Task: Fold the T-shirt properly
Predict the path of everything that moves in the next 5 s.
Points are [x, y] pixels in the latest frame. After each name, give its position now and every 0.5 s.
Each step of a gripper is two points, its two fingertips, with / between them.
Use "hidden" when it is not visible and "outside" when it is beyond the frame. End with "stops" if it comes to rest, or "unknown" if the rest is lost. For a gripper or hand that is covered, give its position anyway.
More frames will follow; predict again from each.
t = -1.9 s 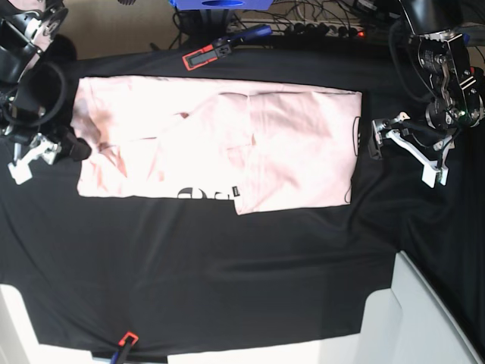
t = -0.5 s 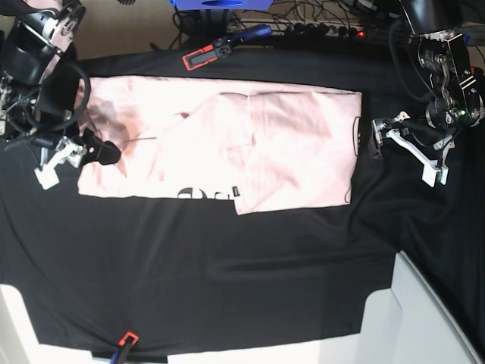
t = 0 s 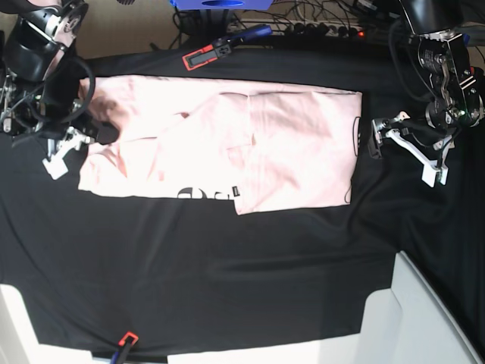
pale pink printed T-shirt: [221, 143] [221, 143] [221, 143] [222, 143] [174, 149] [137, 156] [163, 158] [172, 158] [179, 158] stops
left gripper: [117, 134]/[111, 135] [121, 136]/[113, 136] [130, 153]/[118, 146] [135, 153]/[130, 150] [77, 160]/[73, 157] [42, 182]/[39, 179] [103, 181]/[100, 178] [144, 170]/[141, 167] [173, 176]/[170, 173] [181, 182]/[178, 179] [211, 171]/[208, 168]
right gripper: [373, 157]/[377, 158] [372, 157]/[377, 158] [372, 156]/[377, 156] [373, 152]/[377, 153] [374, 151]/[379, 152] [374, 151]/[379, 152] [377, 154]/[381, 155] [377, 151]/[382, 152] [376, 145]/[380, 146] [375, 144]/[380, 145] [374, 142]/[379, 143]

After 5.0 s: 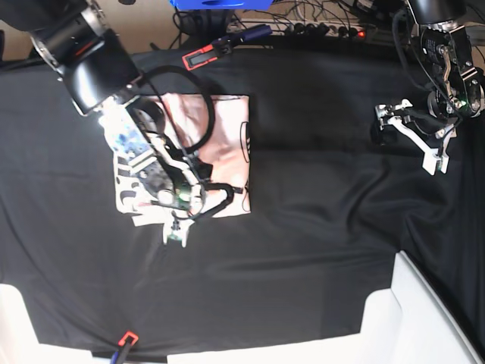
left gripper: [211, 171]/[208, 168] [246, 158]/[242, 155] [259, 154]/[256, 151] [255, 157]/[252, 154] [236, 163]/[232, 160] [184, 148]/[213, 142] [197, 112]/[228, 110] [185, 146]/[222, 135] [134, 175]/[176, 169] [125, 207]/[150, 203] [113, 227]/[126, 224]

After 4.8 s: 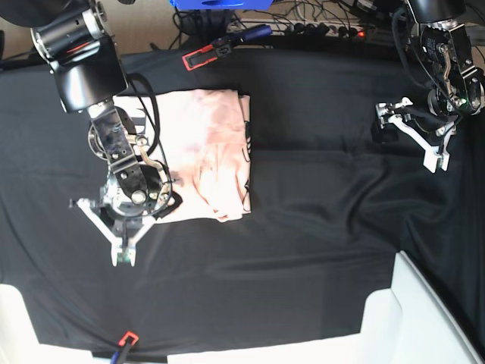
left gripper: [120, 229]/[133, 226] [100, 224]/[112, 221] [80, 219]/[91, 217] [55, 198]/[65, 197] [38, 170]/[49, 171] [47, 164]/[57, 165] [55, 158]/[64, 159] stops
right gripper: [374, 140]/[379, 140] [355, 154]/[360, 155] [336, 168]/[341, 170] [320, 182]/[325, 184] [291, 186]/[298, 189] [264, 171]/[266, 174] [263, 161]/[256, 156] [230, 174]/[247, 164] [219, 178]/[241, 164] [188, 167]/[221, 157] [201, 158]/[220, 155]

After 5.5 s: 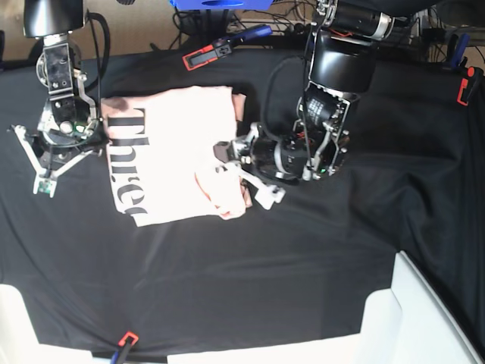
pale pink printed T-shirt: [178, 155] [183, 153] [204, 165] [221, 187] [216, 193] [200, 210] [196, 206] [193, 205] [193, 208] [195, 219] [196, 225]
right gripper: [214, 150]/[220, 153] [222, 150]/[226, 153] [240, 183]/[244, 185] [236, 224]/[240, 227] [225, 221]/[229, 224] [203, 239]/[207, 241] [194, 225]/[198, 228] [187, 224]/[191, 227] [189, 231]/[193, 234] [189, 251]/[202, 253] [183, 253]/[207, 261]

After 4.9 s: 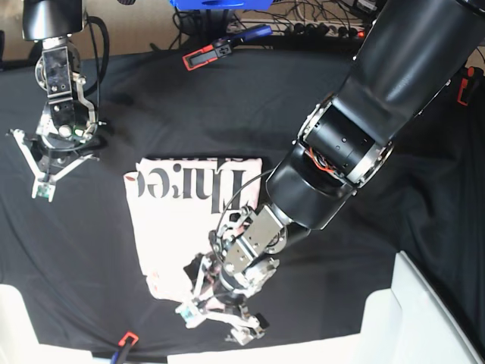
pale pink printed T-shirt: [196, 229] [196, 218] stops
left gripper: [54, 161]/[63, 162] [54, 161]/[63, 162] [69, 169]/[77, 168] [108, 184]/[116, 180] [137, 183]/[145, 178] [141, 173]/[148, 167] [139, 177]/[146, 171] [139, 184]/[146, 178] [127, 186]/[134, 180] [103, 182]/[112, 177] [69, 169]/[76, 168]
right gripper: [185, 270]/[209, 271] [189, 236]/[214, 253] [241, 247]/[262, 256] [284, 224]/[295, 226] [226, 192]/[234, 195] [232, 173]/[240, 176] [238, 177]/[246, 181] [236, 184]/[244, 187] [246, 191]/[254, 194] [275, 191]/[283, 194] [307, 180]/[317, 177]

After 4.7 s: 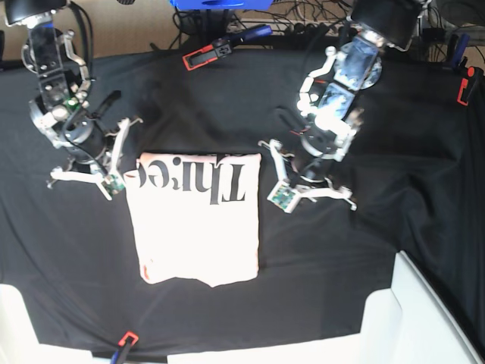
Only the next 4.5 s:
left gripper: [89, 168]/[97, 164] [52, 170]/[58, 171] [25, 121]/[30, 121] outside outside outside outside outside outside outside
right gripper: [302, 180]/[311, 183] [312, 180]/[323, 173] [302, 149]/[318, 142] outside outside outside outside outside outside outside

